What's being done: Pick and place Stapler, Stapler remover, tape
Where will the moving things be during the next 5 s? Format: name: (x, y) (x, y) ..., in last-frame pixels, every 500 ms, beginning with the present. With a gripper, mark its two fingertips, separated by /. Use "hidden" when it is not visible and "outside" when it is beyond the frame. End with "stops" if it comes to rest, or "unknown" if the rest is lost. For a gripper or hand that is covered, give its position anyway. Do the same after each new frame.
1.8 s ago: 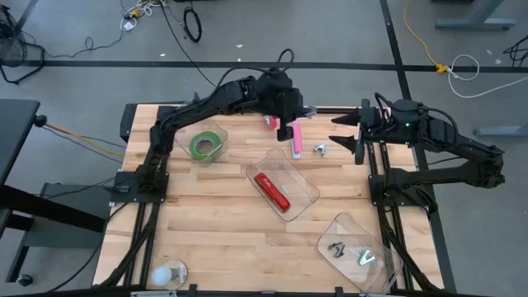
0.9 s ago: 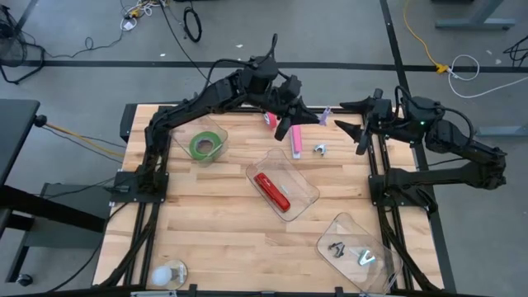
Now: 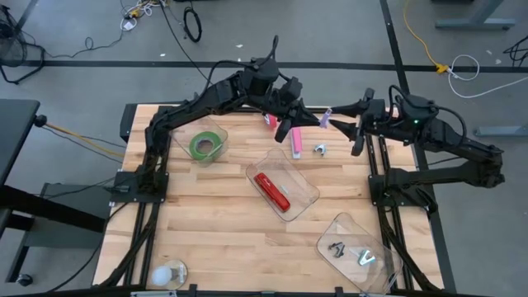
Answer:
purple staple remover: (325, 118) (325, 118) (325, 118) (325, 118) (325, 117) (325, 116) (325, 114) (327, 112) (334, 120) (339, 143) (343, 173)
robot's left gripper: (319, 124)/(319, 124) (319, 124)/(319, 124) (319, 124)/(319, 124) (319, 123)/(319, 124) (319, 123)/(319, 124) (319, 123)/(319, 124) (319, 121)/(318, 127) (319, 116)/(318, 128) (308, 109)/(307, 120) (295, 99)/(295, 106) (293, 105)/(293, 106)
robot's right gripper: (328, 120)/(331, 109) (331, 117)/(334, 107) (329, 118)/(331, 108) (329, 117)/(331, 109) (330, 114)/(331, 112) (330, 113)/(330, 113) (330, 112)/(330, 112) (333, 111)/(333, 111) (340, 119)/(340, 119) (343, 142)/(343, 142) (347, 171)/(347, 171)

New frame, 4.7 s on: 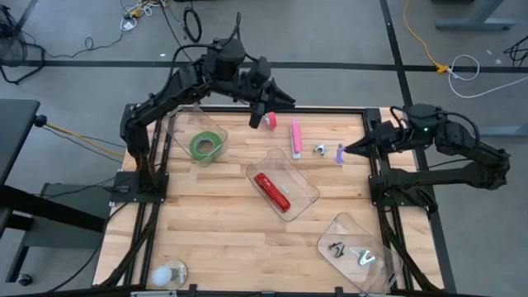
purple staple remover: (340, 153) (345, 185) (350, 217) hidden hidden hidden hidden (347, 251) stops
robot's right gripper: (344, 152)/(344, 152) (349, 182)/(349, 182) (352, 210)/(352, 210) (356, 233)/(356, 233) (363, 249)/(363, 249) (360, 250)/(360, 250) (362, 252)/(360, 251) (362, 255)/(357, 251) (356, 238)/(348, 227) (351, 210)/(345, 196) (341, 184)/(337, 171)

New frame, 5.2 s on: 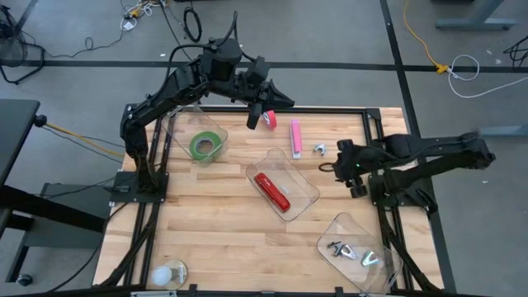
light blue staple remover: (320, 149) (320, 149) (320, 149) (320, 149) (320, 149) (320, 149) (320, 149) (320, 150) (320, 150) (321, 142) (330, 114)
robot's right gripper: (336, 181)/(333, 168) (330, 175)/(328, 164) (325, 162)/(326, 152) (324, 149)/(330, 143) (320, 148)/(328, 147) (320, 152)/(329, 151) (322, 151)/(327, 150) (323, 151)/(325, 150) (324, 150)/(324, 150) (322, 143)/(322, 143) (324, 113)/(324, 113)

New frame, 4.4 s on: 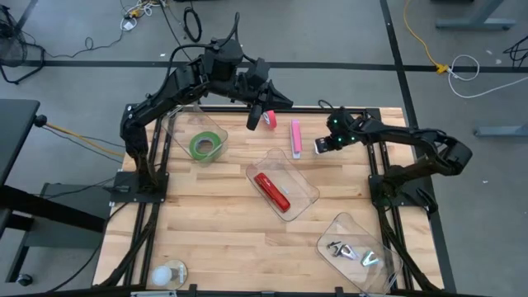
light blue staple remover: (319, 148) (328, 119) (336, 91) (340, 84) (335, 109) (331, 134) (330, 146) (333, 161) (335, 183) (340, 212) (349, 239)
robot's left gripper: (292, 105)/(292, 106) (292, 105)/(292, 106) (292, 105)/(292, 106) (292, 105)/(292, 106) (292, 105)/(291, 106) (271, 118)/(271, 118) (264, 123)/(264, 123) (275, 133)/(275, 133) (270, 141)/(270, 141) (261, 149)/(261, 149) (261, 153)/(261, 153)
robot's right gripper: (322, 146)/(322, 146) (324, 120)/(324, 120) (340, 84)/(340, 84) (342, 80)/(342, 80) (335, 100)/(335, 100) (338, 131)/(338, 131) (337, 143)/(337, 142) (338, 155)/(338, 155) (340, 178)/(340, 178) (342, 205)/(342, 205) (351, 233)/(351, 233)

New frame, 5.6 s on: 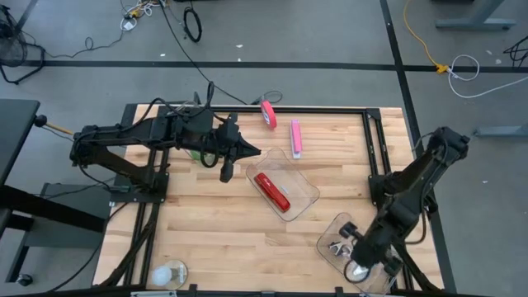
light blue staple remover: (360, 269) (365, 282) (361, 274) stops
robot's left gripper: (261, 153)/(261, 153) (261, 153)/(261, 153) (261, 153)/(261, 153) (261, 153)/(261, 153) (261, 152)/(261, 153) (262, 150)/(262, 150) (261, 149)/(261, 149) (261, 143)/(261, 144) (261, 142)/(261, 143) (261, 138)/(261, 139) (261, 137)/(261, 138)
robot's right gripper: (361, 263)/(361, 263) (367, 277)/(367, 276) (368, 270)/(367, 270) (367, 274)/(365, 273) (369, 275)/(362, 270) (359, 246)/(354, 240) (348, 208)/(345, 201) (324, 177)/(323, 169) (307, 143)/(310, 137) (298, 137)/(307, 130) (293, 132)/(305, 126)

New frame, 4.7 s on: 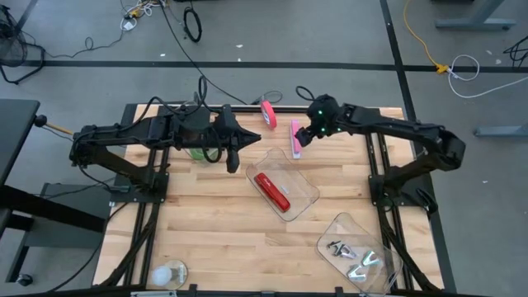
robot's left gripper: (261, 137)/(261, 138) (261, 137)/(261, 138) (261, 137)/(261, 138) (261, 137)/(261, 138) (261, 137)/(261, 138) (261, 137)/(261, 138) (261, 137)/(261, 138) (261, 137)/(261, 138) (258, 143)/(258, 145) (248, 143)/(248, 143) (243, 132)/(243, 132)
robot's right gripper: (295, 137)/(306, 130) (291, 125)/(304, 118) (291, 130)/(305, 124) (291, 137)/(304, 132) (291, 139)/(303, 134) (292, 138)/(301, 135) (293, 138)/(300, 135) (293, 137)/(300, 135) (296, 130)/(302, 127) (297, 125)/(303, 121) (296, 149)/(301, 143)

